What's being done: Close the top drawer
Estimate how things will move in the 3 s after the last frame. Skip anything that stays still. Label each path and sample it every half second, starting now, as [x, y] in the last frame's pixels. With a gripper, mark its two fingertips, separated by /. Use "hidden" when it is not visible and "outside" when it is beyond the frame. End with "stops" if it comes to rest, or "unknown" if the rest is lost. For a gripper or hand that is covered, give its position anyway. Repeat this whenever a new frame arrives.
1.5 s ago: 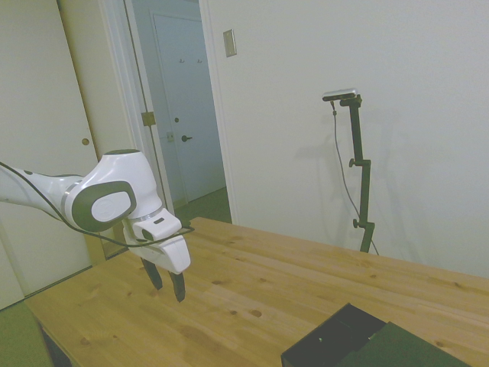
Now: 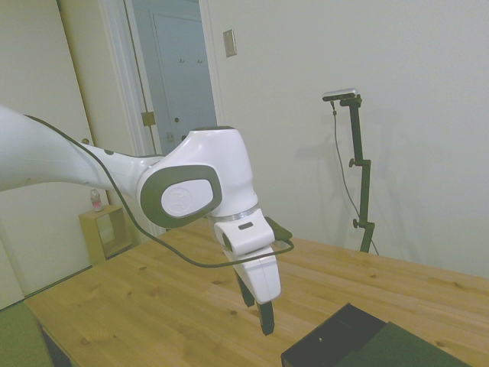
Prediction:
black drawer: [342, 353] [342, 353] [342, 353] [342, 353] [342, 353] [356, 359] hidden
gripper: [269, 330]/[252, 304] [290, 348]/[265, 321] [292, 349]/[265, 322] [289, 345]/[270, 327] [286, 348]/[280, 342] [299, 360]/[298, 359] outside

